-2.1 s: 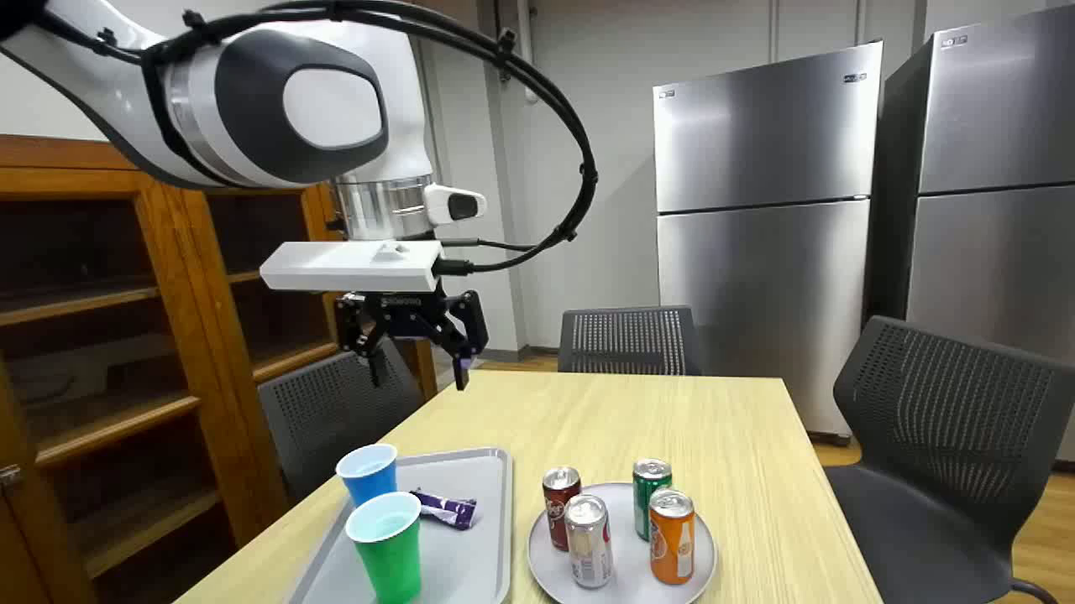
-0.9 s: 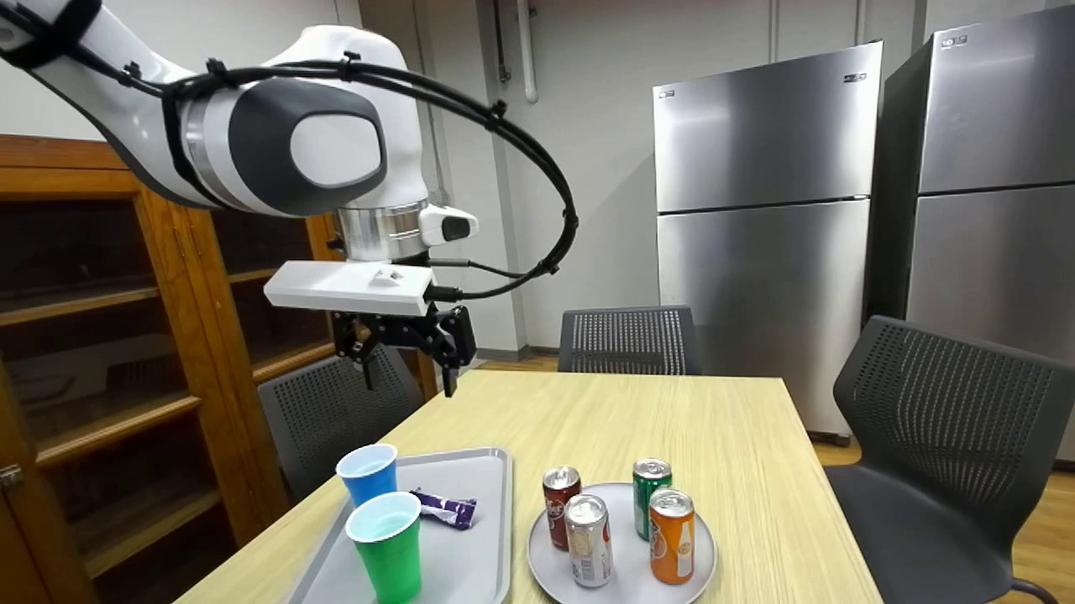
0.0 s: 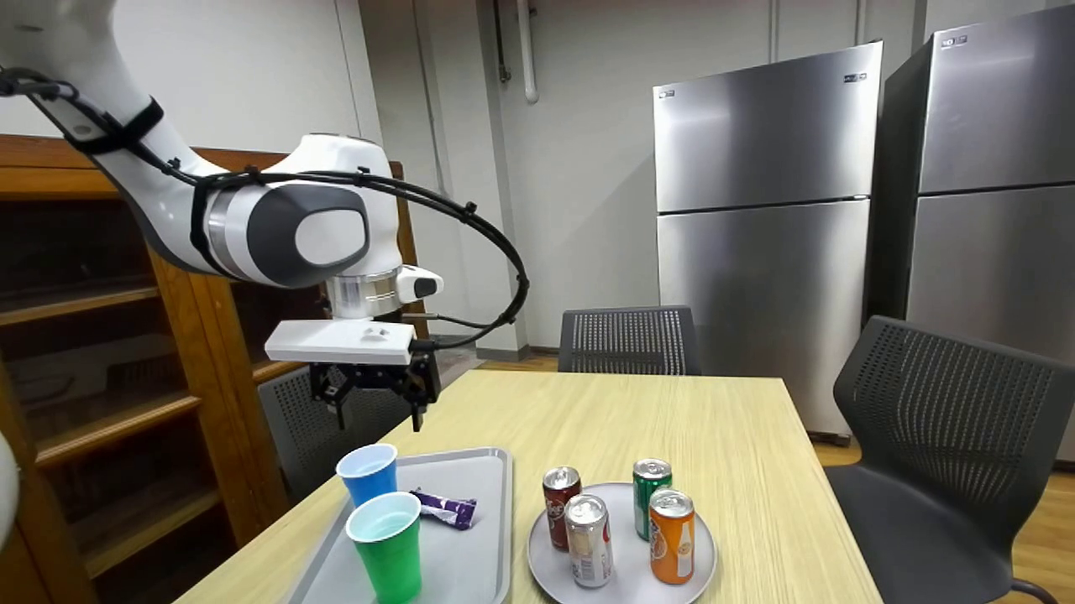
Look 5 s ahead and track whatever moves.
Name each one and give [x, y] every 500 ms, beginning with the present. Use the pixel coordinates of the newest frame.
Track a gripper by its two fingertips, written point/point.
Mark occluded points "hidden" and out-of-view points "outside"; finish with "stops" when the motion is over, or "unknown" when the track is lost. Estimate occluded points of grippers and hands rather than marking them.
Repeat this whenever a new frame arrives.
blue plastic cup: [370, 480] [370, 480] [370, 480] [370, 480] [370, 480] [373, 480] [371, 468] [370, 456] [329, 447] [292, 472] [258, 508]
gripper: [417, 425]/[350, 427] [408, 436]/[344, 441] [407, 447]/[345, 454] [428, 447]/[372, 457] [440, 446]/[388, 456] [437, 460]/[395, 468] [411, 462]/[400, 464] [396, 436]/[394, 436] [363, 420]/[361, 420] [314, 442]/[312, 442] [290, 480]/[288, 481]

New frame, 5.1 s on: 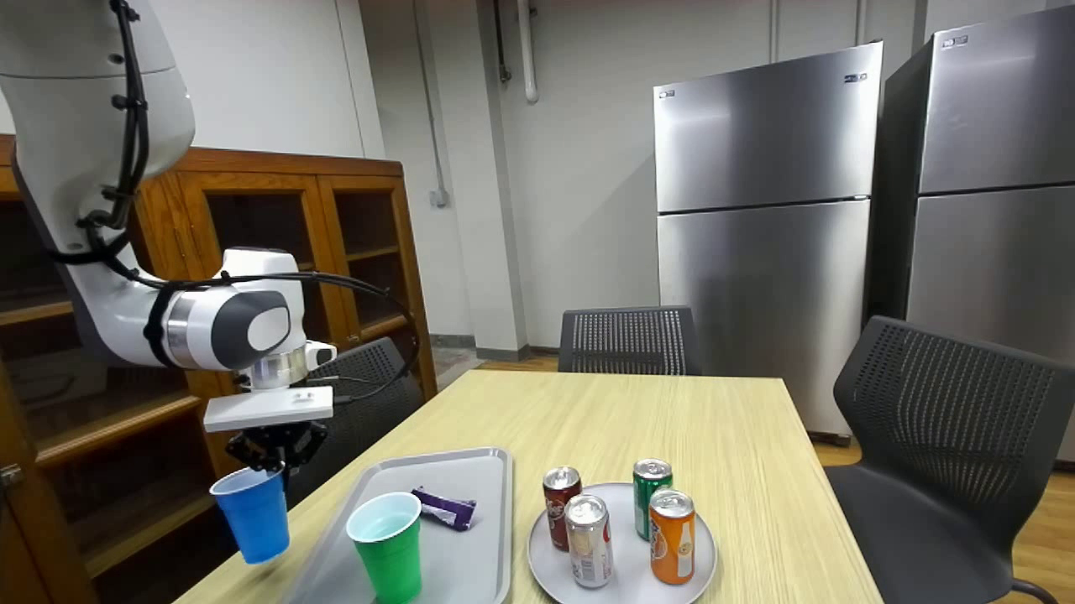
gripper: [288, 484]/[286, 485] [278, 495]/[276, 495] [279, 494]/[272, 496] [304, 478]/[261, 491] [328, 446]/[269, 461] [378, 435]/[322, 445] [422, 443]/[370, 448] [430, 459]/[379, 463] [436, 466]/[387, 468] stops

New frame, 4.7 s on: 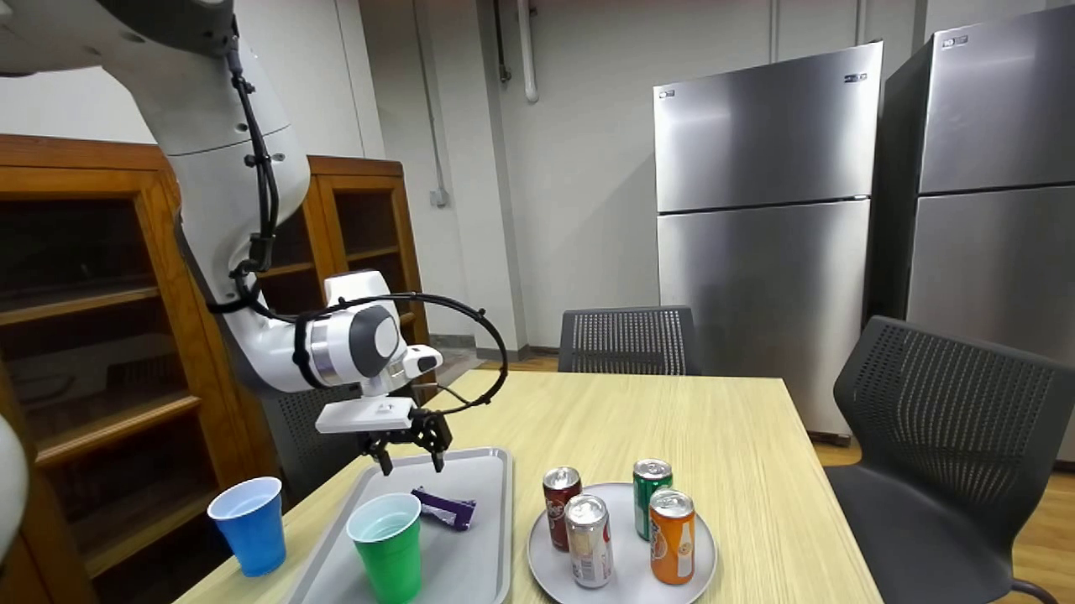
purple wrapped snack bar: [442, 508] [442, 508] [442, 508] [442, 508] [442, 508] [442, 508] [443, 508] [443, 500] [438, 473] [422, 450] [407, 441]
gripper: [439, 466]/[391, 471] [449, 469]/[397, 483] [465, 483]/[416, 506] [462, 482]/[415, 508] [462, 485]/[417, 512] [460, 490]/[420, 514] [448, 505]/[433, 514] [446, 497]/[438, 502] [443, 472]/[435, 477] [426, 448]/[418, 452] [411, 438]/[405, 443]

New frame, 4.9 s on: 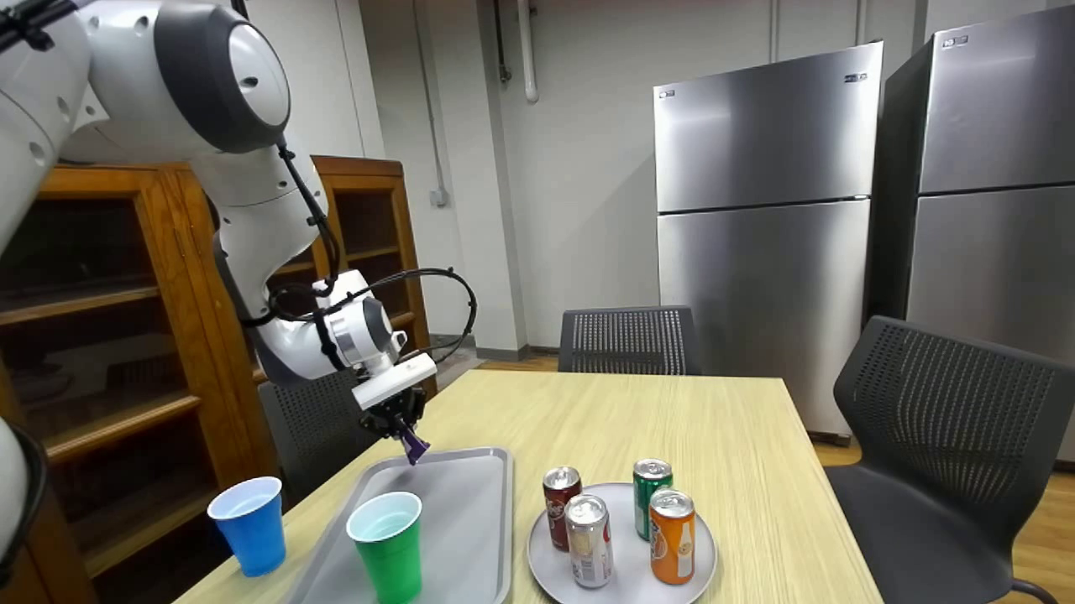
gripper: [414, 440]/[407, 444] [405, 438]/[398, 442] [405, 437]/[399, 441] [408, 434]/[402, 439] [411, 432]/[402, 439] [419, 423]/[391, 443] [424, 411]/[391, 435] [421, 407]/[386, 431] [418, 413]/[378, 436] [413, 425]/[367, 447] [407, 430]/[356, 453]

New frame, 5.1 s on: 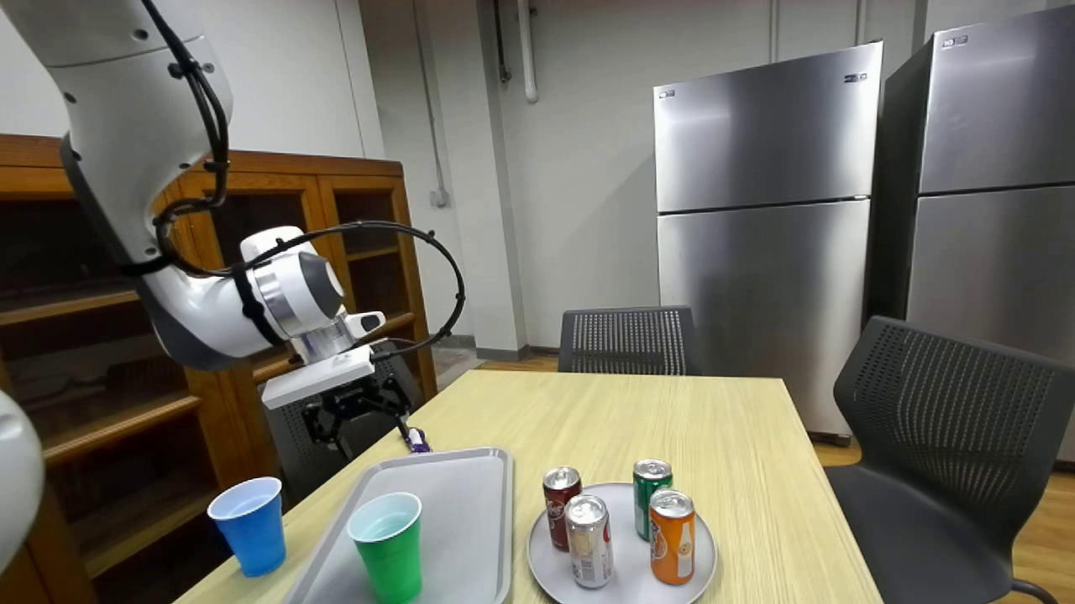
green plastic cup: [388, 547] [388, 547] [388, 547] [388, 547] [388, 547] [388, 547] [388, 547] [389, 547] [390, 545] [395, 533] [411, 494]
gripper: [405, 434]/[352, 456] [392, 461]/[332, 484] [376, 479]/[312, 501] [373, 488]/[308, 506] [380, 507]/[314, 524] [382, 515]/[317, 531] [391, 515]/[329, 529] [384, 525]/[343, 534] [370, 532]/[366, 533] [373, 524]/[371, 524] [377, 484]/[376, 484]

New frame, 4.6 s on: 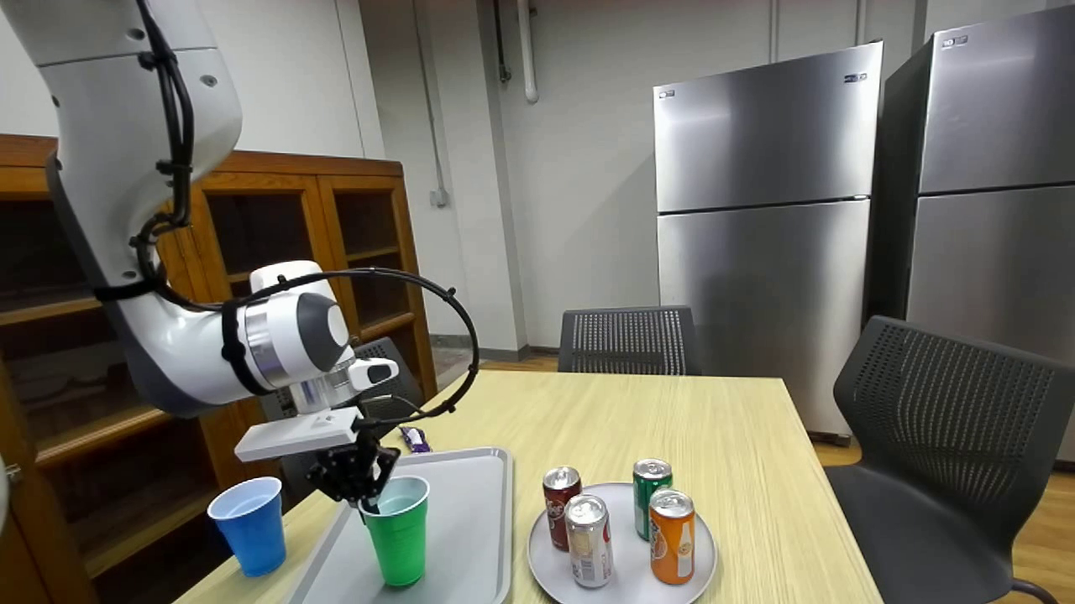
green plastic cup: [396, 530] [414, 485] [432, 440] [468, 428] [502, 419] [529, 424] [539, 431] stops
gripper: [373, 517]/[372, 517] [379, 475]/[378, 476] [411, 433]/[410, 433] [446, 417]/[444, 417] [484, 414]/[483, 414] [511, 418]/[510, 418] [522, 423]/[520, 423] [524, 426]/[522, 426] [532, 426]/[515, 428] [536, 400]/[496, 406] [536, 378]/[493, 385]

